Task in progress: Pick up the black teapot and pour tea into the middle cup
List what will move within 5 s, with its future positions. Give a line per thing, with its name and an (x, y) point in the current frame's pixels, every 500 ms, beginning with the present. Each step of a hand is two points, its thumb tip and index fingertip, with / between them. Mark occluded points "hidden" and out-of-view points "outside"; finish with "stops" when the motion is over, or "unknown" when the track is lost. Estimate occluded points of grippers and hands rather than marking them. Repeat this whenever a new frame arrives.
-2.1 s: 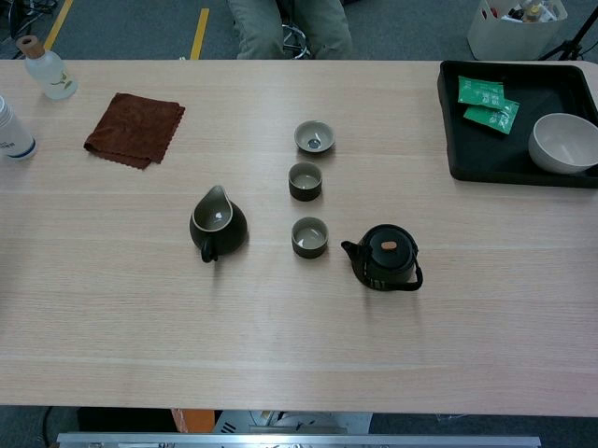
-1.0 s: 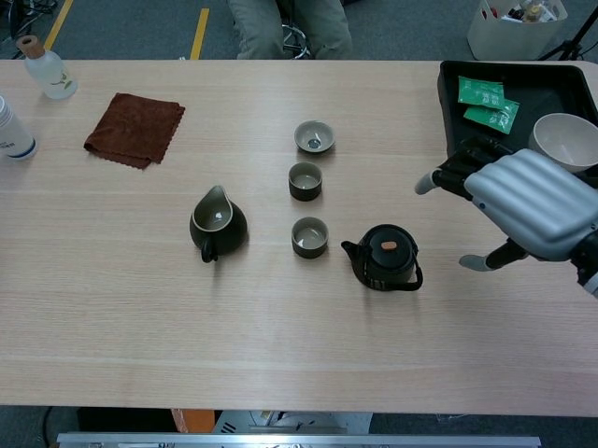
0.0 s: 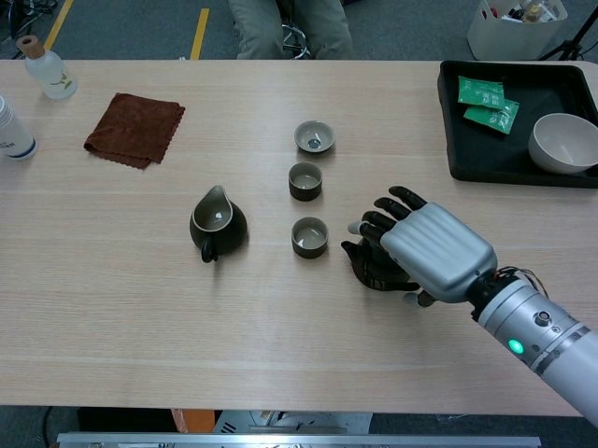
five-fingered robot hand: (405, 298)/(350, 229) (404, 278)/(355, 203) (405, 248)/(370, 172) (398, 236)/(377, 189) (399, 225)/(385, 197) (390, 227)/(377, 204) (382, 230)/(370, 209) (377, 233)/(366, 217) (380, 231)/(373, 218) (385, 223)/(377, 230) (388, 221)/(381, 230)

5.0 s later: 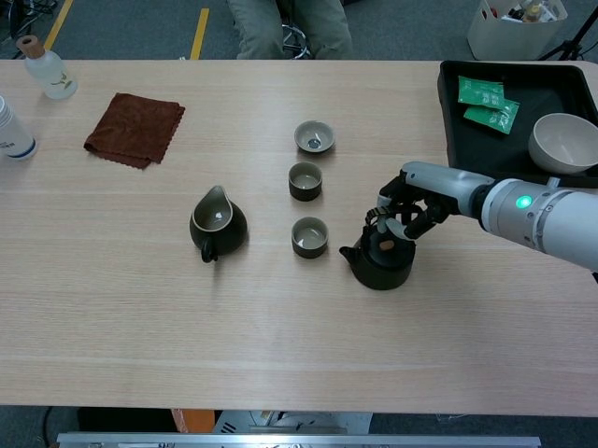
black teapot: (381, 249) (381, 249) (377, 246) (377, 242) (380, 238) (386, 236) (397, 225) (399, 214) (409, 195) (435, 174) (418, 168)
five-fingered robot hand: (388, 221)/(381, 230) (389, 221)/(382, 231) (370, 242)/(383, 231) (363, 232)/(386, 224) (360, 221)/(389, 216) (364, 218)/(395, 211) (367, 203)/(402, 197) (371, 176)/(407, 183) (385, 153)/(415, 165) (402, 131)/(425, 144) (382, 130)/(407, 141)

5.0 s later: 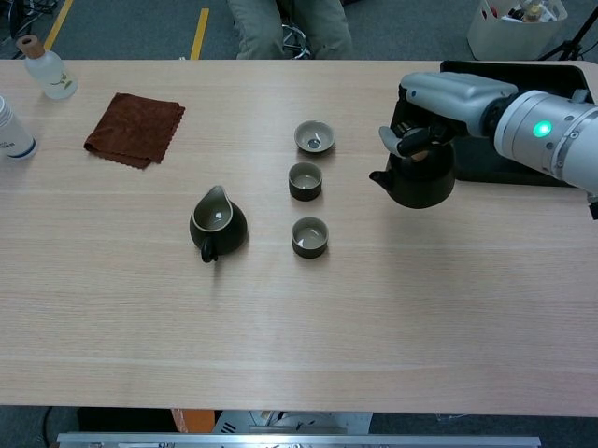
black teapot: (418, 168) (390, 164) (367, 149) (351, 146) (338, 147) (341, 143) (343, 139) (344, 139) (347, 141) (354, 142) (404, 142)
five-fingered robot hand: (382, 130)/(407, 141) (349, 139)/(377, 146) (325, 129)/(352, 134) (313, 128)/(336, 133) (292, 132)/(322, 136) (295, 127)/(325, 133) (297, 124)/(327, 129) (298, 124)/(328, 129) (304, 122)/(333, 128) (315, 117)/(342, 125) (376, 105)/(400, 114)

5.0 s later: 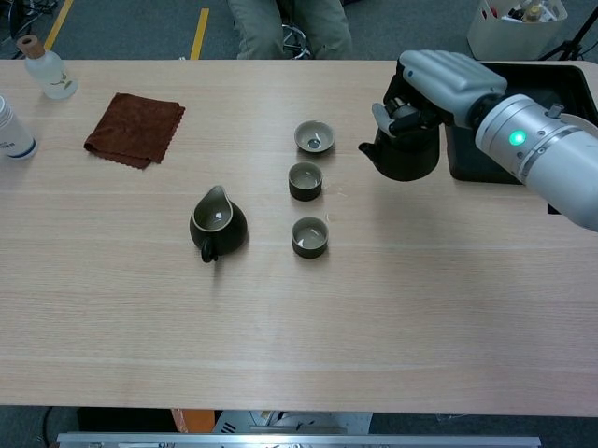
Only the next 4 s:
black teapot: (404, 142) (422, 175) (414, 196) (408, 206) (405, 210) (401, 213) stops
five-fingered robot hand: (376, 105)/(400, 114) (399, 144)/(421, 152) (392, 172)/(413, 177) (387, 186)/(406, 189) (386, 193)/(400, 194) (384, 207)/(391, 191) (387, 216)/(385, 178) (435, 185)/(424, 132) (543, 147)/(534, 87)

